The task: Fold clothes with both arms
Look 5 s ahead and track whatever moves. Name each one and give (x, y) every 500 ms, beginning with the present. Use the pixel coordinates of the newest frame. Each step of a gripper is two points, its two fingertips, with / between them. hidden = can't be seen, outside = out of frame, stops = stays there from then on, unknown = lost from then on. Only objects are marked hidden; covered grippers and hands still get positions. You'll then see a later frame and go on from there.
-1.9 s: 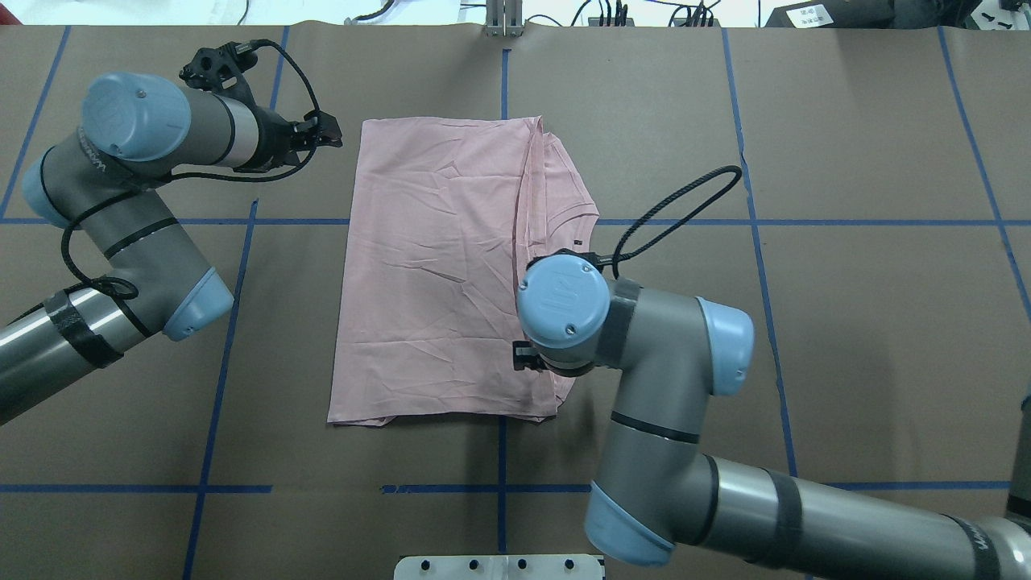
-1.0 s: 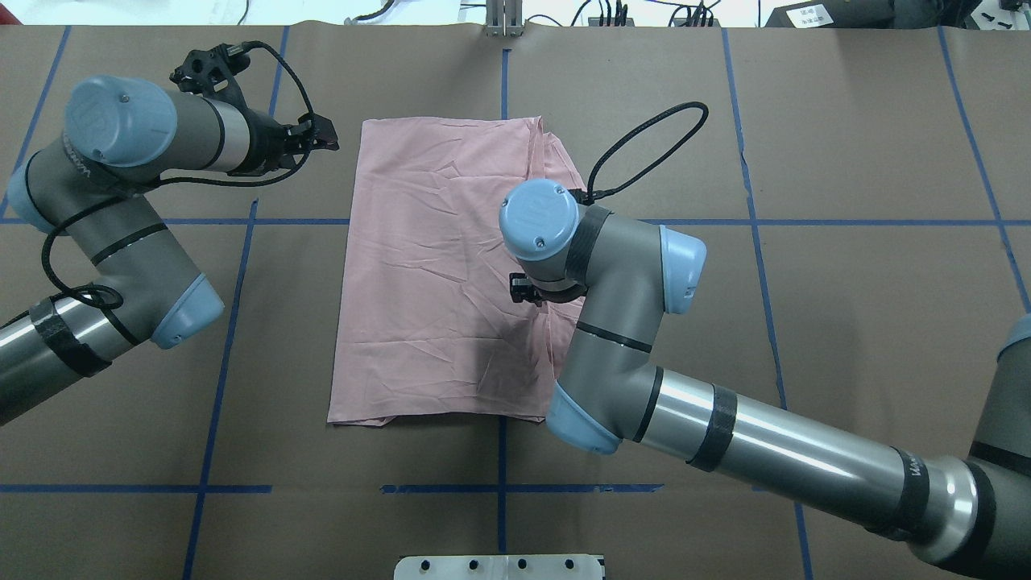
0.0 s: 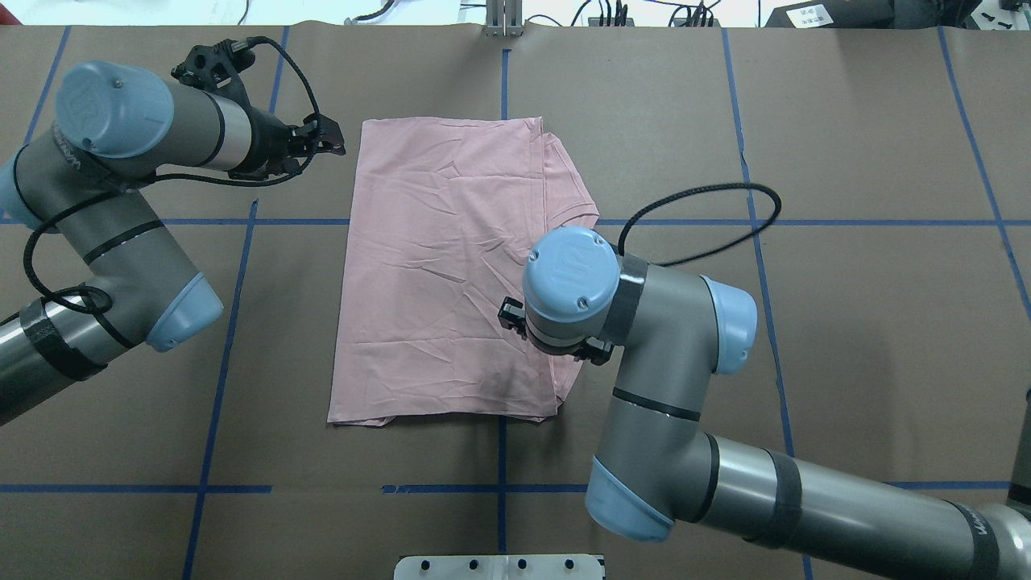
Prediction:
pink T-shirt: (456, 267) (456, 267) (456, 267) (457, 269) (462, 275) (468, 281) (479, 290) stops
robot's left gripper: (301, 167)/(342, 149) (309, 181)/(349, 162) (309, 180)/(350, 160) (310, 179)/(350, 160) (309, 177)/(350, 158) (305, 200)/(344, 177) (353, 330)/(391, 300) (353, 414)/(392, 382) (349, 439)/(387, 409) (354, 454)/(389, 427) (356, 459)/(388, 436)
robot's right gripper: (526, 334)/(577, 354) (531, 360)/(564, 387) (536, 379)/(566, 406) (544, 388)/(568, 410) (551, 399)/(552, 400) (558, 397)/(560, 398) (577, 404)/(578, 406) stops

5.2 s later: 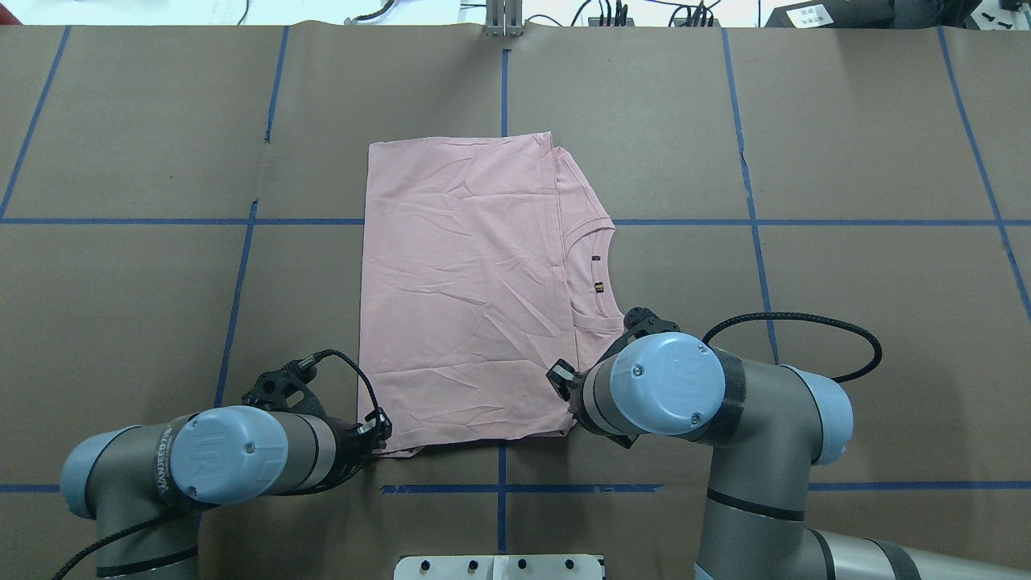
pink T-shirt: (482, 292) (489, 305) (497, 318) (504, 332) (503, 294) (502, 270) (500, 263) (500, 257) stops
robot's left gripper: (361, 457)/(383, 440) (370, 449)/(371, 448) (373, 450)/(374, 449) (372, 441)/(373, 440) (382, 283)/(383, 282) (373, 229)/(374, 228) (381, 203)/(382, 202) (369, 155)/(383, 150) (360, 148)/(394, 134) (318, 157)/(349, 150) (131, 119)/(163, 128)
robot's right gripper: (574, 408)/(576, 409) (574, 407)/(576, 409) (583, 420)/(585, 422) (607, 432)/(609, 434) (592, 302)/(593, 304) (577, 216)/(579, 218) (574, 198)/(575, 199) (574, 166)/(584, 176) (568, 123)/(607, 163) (621, 128)/(667, 166) (807, 133)/(865, 141)

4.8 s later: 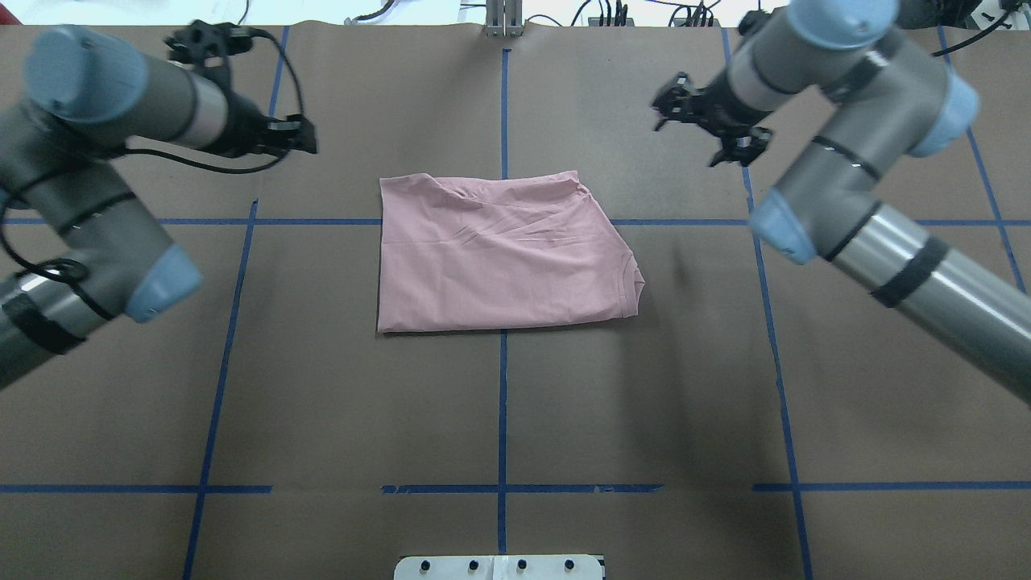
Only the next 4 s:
robot's left gripper: (216, 135)/(248, 138) outside/(27, 112) outside outside outside outside outside outside outside
robot's right gripper: (730, 131)/(785, 151) (921, 135)/(984, 129) (1027, 163)/outside outside outside outside outside outside outside

